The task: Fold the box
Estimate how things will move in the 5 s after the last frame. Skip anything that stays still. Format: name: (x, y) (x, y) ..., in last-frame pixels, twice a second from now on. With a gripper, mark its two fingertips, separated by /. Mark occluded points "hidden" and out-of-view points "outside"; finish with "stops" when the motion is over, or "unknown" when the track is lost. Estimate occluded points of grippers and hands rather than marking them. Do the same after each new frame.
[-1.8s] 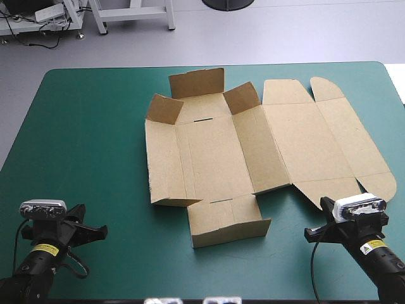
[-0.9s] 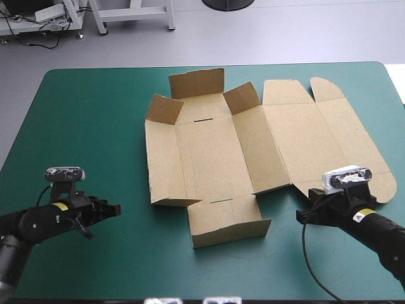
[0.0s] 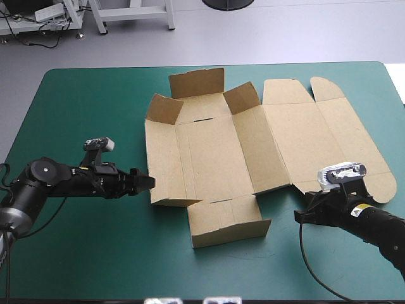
brown cardboard box: (261, 151) (261, 151) (261, 151) (261, 151) (262, 154) (238, 155) (233, 166) (217, 186) (208, 197) (212, 202) (216, 206)
left gripper: (154, 181)/(153, 189) (166, 183)/(162, 193) (169, 180)/(165, 191) (173, 177)/(168, 189) (167, 186)/(166, 189) (136, 168)/(134, 172) (128, 168)/(125, 171) (127, 158)/(125, 157) (132, 149)/(131, 145) (145, 147)/(143, 143) (157, 145)/(156, 141)
right gripper: (306, 194)/(309, 193) (306, 194)/(309, 193) (305, 195)/(309, 193) (305, 196)/(308, 194) (304, 198)/(308, 196) (305, 199)/(308, 197) (305, 201)/(308, 199) (304, 204)/(308, 201) (303, 200)/(307, 197) (301, 193)/(304, 190) (299, 185)/(301, 182)

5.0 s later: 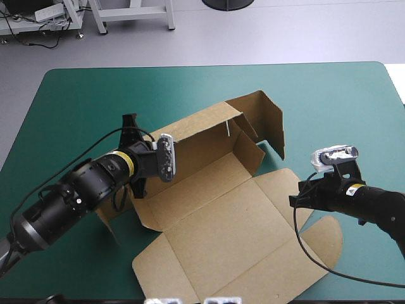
brown cardboard box: (216, 206) (208, 205) (200, 205) (194, 206) stops
left gripper: (158, 145)/(156, 141) (152, 147)/(151, 143) (147, 149)/(146, 145) (143, 152)/(142, 148) stops
right gripper: (299, 185)/(301, 182) (280, 156)/(282, 152) (261, 127)/(263, 123) (242, 107)/(244, 104) (235, 108)/(237, 105) (232, 111)/(234, 108) (234, 115)/(236, 112) (236, 120)/(237, 117) (237, 125)/(237, 121) (237, 132)/(239, 128) (237, 142)/(238, 135)

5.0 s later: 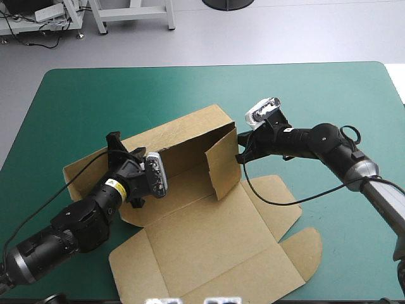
left gripper: (144, 153)/(143, 148) (144, 153)/(143, 148) (144, 152)/(143, 148) (143, 152)/(142, 148) (143, 152)/(142, 148) (143, 152)/(142, 148) (143, 152)/(142, 148) (146, 156)/(141, 147) (158, 173)/(149, 154) (153, 177)/(137, 157) (145, 179)/(121, 159)
right gripper: (237, 142)/(238, 136) (232, 153)/(233, 149) (227, 156)/(228, 152) (223, 153)/(224, 149) (219, 149)/(220, 145) (219, 144)/(221, 140) (221, 139)/(224, 134) (221, 137)/(225, 133) (221, 137)/(224, 133) (225, 137)/(228, 133) (230, 137)/(233, 134)

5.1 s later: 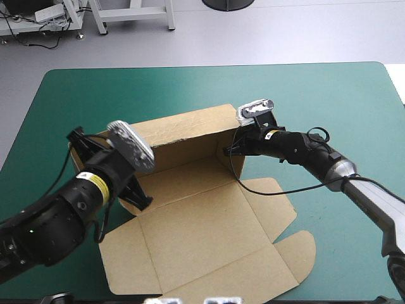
brown cardboard box: (191, 206) (216, 207) (225, 210) (227, 212) (228, 213) (226, 211) (225, 210) (225, 210) (225, 210) (235, 205) (247, 199)
left gripper: (135, 170)/(110, 151) (80, 137)/(49, 128) (63, 124)/(41, 125) (63, 130)/(55, 132) (63, 136)/(65, 138) (66, 141)/(68, 144) (67, 145)/(69, 148) (67, 145)/(69, 148) (67, 145)/(69, 148) (69, 145)/(71, 147) (72, 144)/(73, 147)
right gripper: (232, 139)/(235, 135) (259, 139)/(262, 136) (271, 141)/(274, 138) (269, 145)/(273, 143) (266, 145)/(271, 144) (260, 139)/(269, 137) (255, 135)/(266, 134) (255, 141)/(265, 139) (253, 149)/(268, 145) (262, 139)/(276, 136) (275, 126)/(284, 124)

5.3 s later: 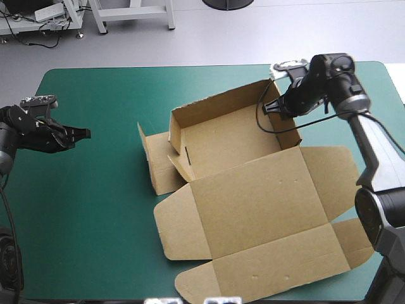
brown cardboard box: (254, 195) (263, 138) (239, 121) (229, 134) (241, 137) (244, 136) (247, 136) (250, 136) (252, 136) (254, 136) (251, 137)
left gripper: (73, 144)/(74, 147) (101, 139)/(101, 143) (132, 125)/(132, 128) (142, 117)/(142, 120) (161, 111)/(161, 114) (160, 112)/(160, 115) (159, 112)/(159, 115) (161, 104)/(161, 107) (162, 102)/(162, 106) (163, 101)/(163, 105) (165, 97)/(164, 102)
right gripper: (283, 118)/(289, 117) (320, 73)/(324, 73) (316, 54)/(321, 59) (298, 61)/(303, 66) (300, 64)/(305, 69) (302, 66)/(306, 70) (304, 68)/(308, 72) (304, 69)/(309, 72) (305, 69)/(309, 72) (305, 69)/(309, 72) (301, 70)/(305, 73)

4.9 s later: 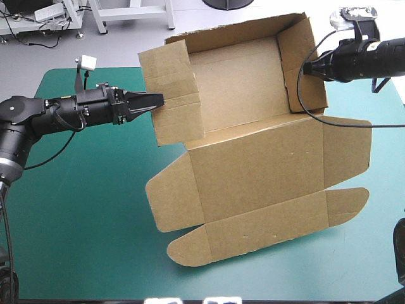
brown cardboard box: (252, 136) (244, 142) (232, 145) (220, 148) (215, 152) (218, 155) (208, 172) (200, 178) (200, 186) (203, 201) (203, 204)
left gripper: (164, 98)/(163, 103) (168, 93)/(168, 98) (166, 94)/(164, 99) (159, 96)/(156, 102) (148, 99)/(143, 105) (149, 101)/(144, 107) (144, 111)/(139, 113) (140, 113)/(135, 114) (145, 121)/(141, 122) (155, 136)/(151, 136) (157, 139)/(153, 139)
right gripper: (303, 69)/(308, 72) (292, 72)/(297, 76) (277, 76)/(282, 79) (262, 80)/(267, 82) (251, 83)/(256, 85) (252, 87)/(257, 89) (250, 105)/(255, 106) (248, 114)/(253, 114) (250, 123)/(254, 123) (253, 136)/(258, 136) (255, 138)/(259, 138)

